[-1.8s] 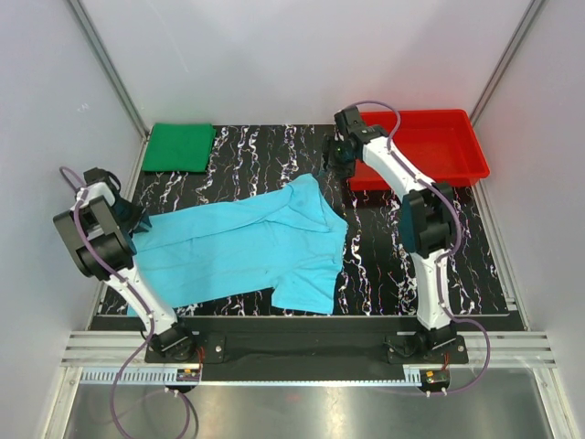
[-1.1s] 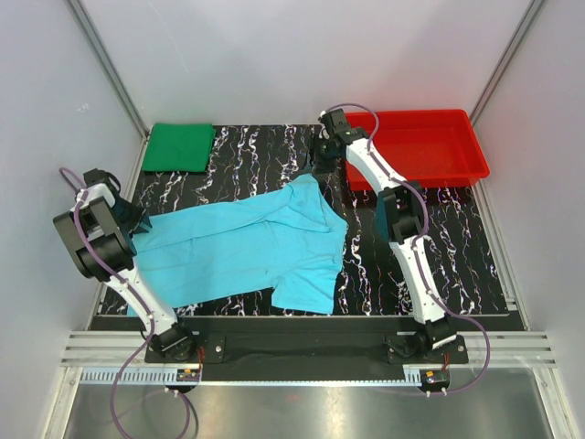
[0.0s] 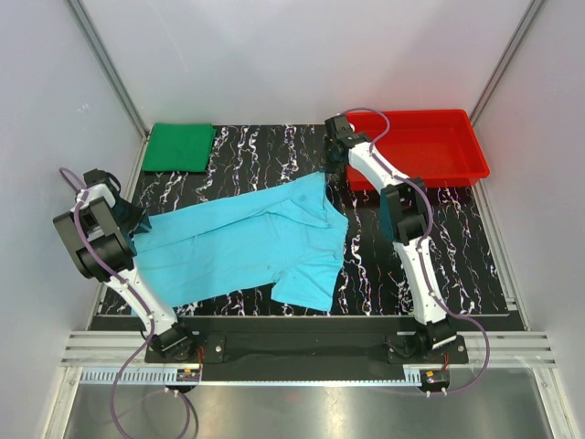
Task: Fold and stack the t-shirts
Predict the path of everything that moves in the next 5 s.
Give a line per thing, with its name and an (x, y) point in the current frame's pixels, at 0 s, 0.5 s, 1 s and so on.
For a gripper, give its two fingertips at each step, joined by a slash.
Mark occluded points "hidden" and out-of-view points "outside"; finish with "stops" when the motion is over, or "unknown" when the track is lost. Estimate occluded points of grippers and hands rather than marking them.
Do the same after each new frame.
robot's left gripper: (146, 232)/(148, 228) (146, 232)/(148, 228) (141, 232)/(149, 221) (185, 221)/(190, 215) (209, 229)/(215, 223) (208, 231)/(214, 225) (207, 233)/(214, 227) (205, 230)/(212, 224) (197, 230)/(203, 224) (223, 224)/(230, 218) (259, 222)/(265, 217)
robot's right gripper: (324, 171)/(324, 171) (326, 168)/(328, 169) (321, 157)/(339, 160) (316, 186)/(326, 188) (286, 200)/(300, 201) (282, 200)/(291, 200) (280, 203)/(285, 203) (285, 205)/(285, 205) (269, 226)/(273, 227) (306, 204)/(314, 206) (319, 217)/(324, 219)

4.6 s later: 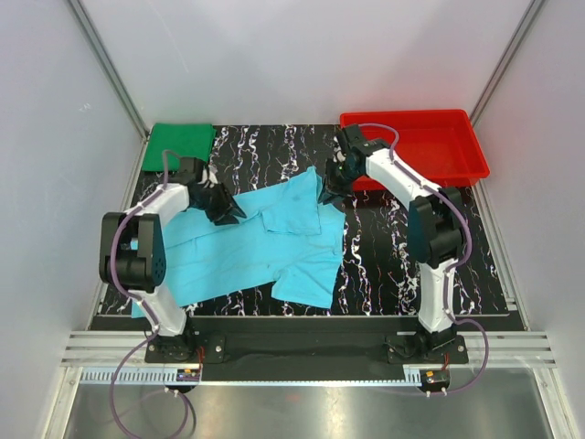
robot's left gripper: (238, 221)/(244, 216) (264, 222)/(269, 218) (262, 225)/(268, 221) (263, 229)/(270, 225) (265, 231)/(271, 228) (267, 231)/(271, 229) (268, 230)/(268, 230) (265, 233)/(265, 233) (264, 232)/(264, 232) (263, 233)/(265, 232) (233, 220)/(242, 216)
robot's right gripper: (319, 202)/(323, 203) (318, 220)/(324, 222) (318, 228)/(324, 230) (318, 230)/(322, 232) (318, 230)/(322, 232) (319, 231)/(320, 231) (320, 230)/(320, 230) (322, 236)/(322, 236) (319, 242)/(319, 242) (320, 244)/(320, 244) (315, 194)/(332, 196)

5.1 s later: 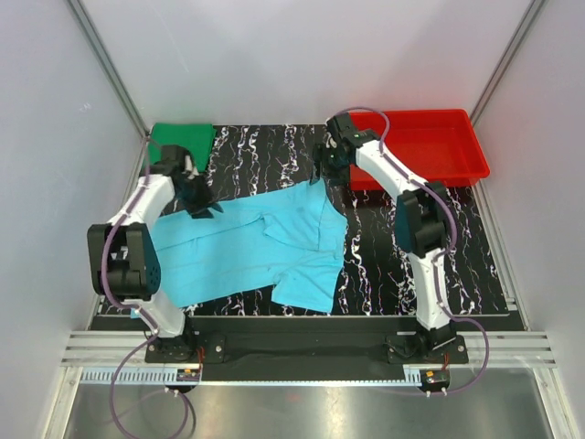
turquoise t-shirt: (247, 247) (247, 247) (247, 247) (248, 242) (247, 234) stops
robot's left gripper: (214, 216)/(222, 211) (165, 225)/(169, 220) (161, 233)/(164, 228) (157, 240)/(161, 234) (157, 231)/(160, 226) (156, 222)/(166, 208) (160, 248)/(170, 236) (140, 297)/(143, 286) (145, 313)/(145, 303) (141, 315)/(141, 302) (138, 308)/(138, 306)
robot's right gripper: (312, 184)/(330, 186) (319, 179)/(333, 180) (315, 181)/(324, 182) (329, 176)/(329, 176) (327, 168)/(327, 168) (325, 155)/(337, 157) (333, 170)/(355, 174) (328, 244)/(347, 245) (329, 244)/(347, 245) (330, 251)/(348, 253) (334, 262)/(353, 264)

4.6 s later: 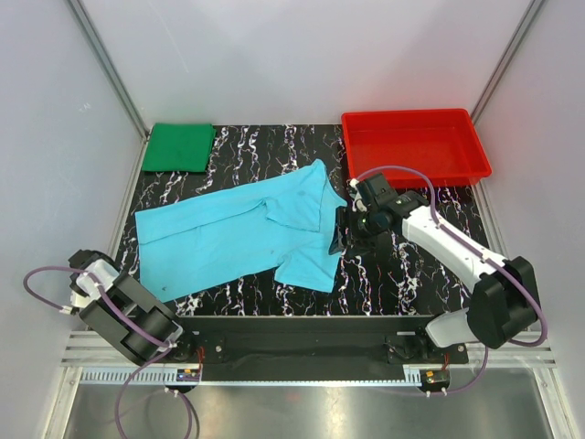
turquoise t-shirt: (247, 232) (246, 233) (246, 233) (245, 234) (244, 235) (242, 234) (237, 227) (234, 221) stops
robot's left gripper: (141, 315)/(141, 303) (138, 307)/(138, 307) (138, 307)/(138, 307) (140, 310)/(140, 310) (139, 313)/(139, 313) (137, 315)/(137, 315) (135, 302)/(135, 302) (131, 286)/(131, 285) (128, 267)/(128, 266) (128, 259)/(128, 258) (129, 252)/(130, 251)
robot's right gripper: (331, 252)/(349, 254) (336, 262)/(354, 265) (338, 256)/(349, 260) (334, 255)/(344, 258) (337, 256)/(337, 256) (339, 242)/(339, 242) (334, 204)/(334, 204) (325, 191)/(325, 191) stops

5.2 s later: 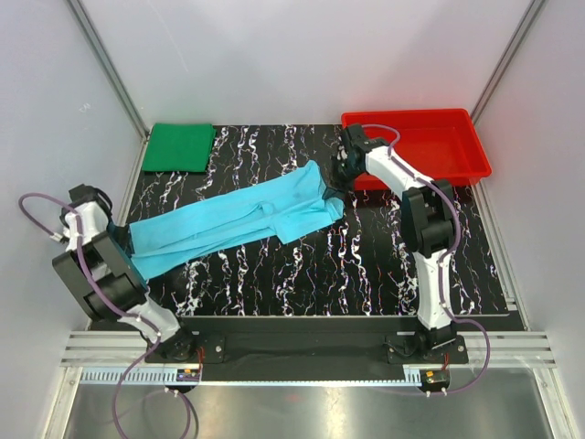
turquoise t-shirt: (236, 218) (238, 227) (241, 234) (242, 236) (242, 231) (240, 218) (237, 207) stops
robot's left gripper: (128, 256)/(129, 255) (132, 287)/(132, 287) (142, 311)/(142, 302) (147, 278)/(153, 265) (166, 257)/(172, 252) (163, 228)/(168, 223) (155, 223)/(166, 214) (147, 262)/(154, 251) (128, 283)/(131, 277) (125, 279)/(129, 271) (127, 276)/(131, 267)
robot's right gripper: (325, 198)/(325, 198) (339, 226)/(339, 226) (345, 248)/(345, 248) (326, 203)/(345, 206) (319, 209)/(336, 211) (313, 193)/(330, 195) (313, 192)/(334, 192) (324, 227)/(340, 228) (318, 231)/(328, 232) (318, 237)/(328, 238) (318, 237)/(327, 238)

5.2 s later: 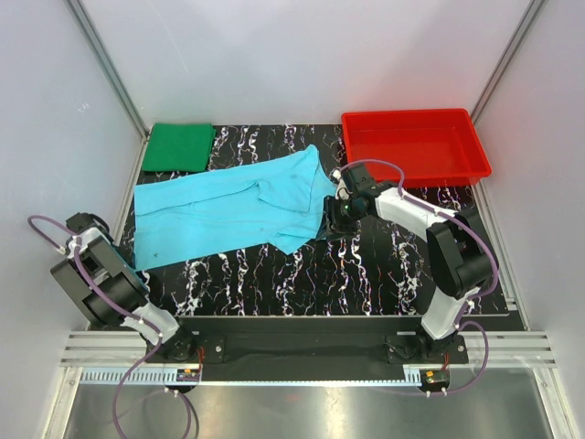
robot's left gripper: (128, 276)/(132, 268) (129, 270)/(130, 269) (133, 267)/(133, 267) (138, 269)/(138, 269) (139, 269)/(139, 269) (140, 270)/(140, 270) (140, 275)/(140, 275) (135, 267)/(135, 267) (137, 266)/(137, 266) stops
robot's right gripper: (318, 238)/(327, 240) (320, 244)/(329, 246) (320, 251)/(330, 253) (318, 234)/(328, 234) (318, 238)/(328, 238) (321, 235)/(321, 235) (329, 233)/(329, 233) (331, 221)/(331, 221) (331, 217)/(341, 220) (340, 237)/(348, 239) (336, 234)/(342, 236)

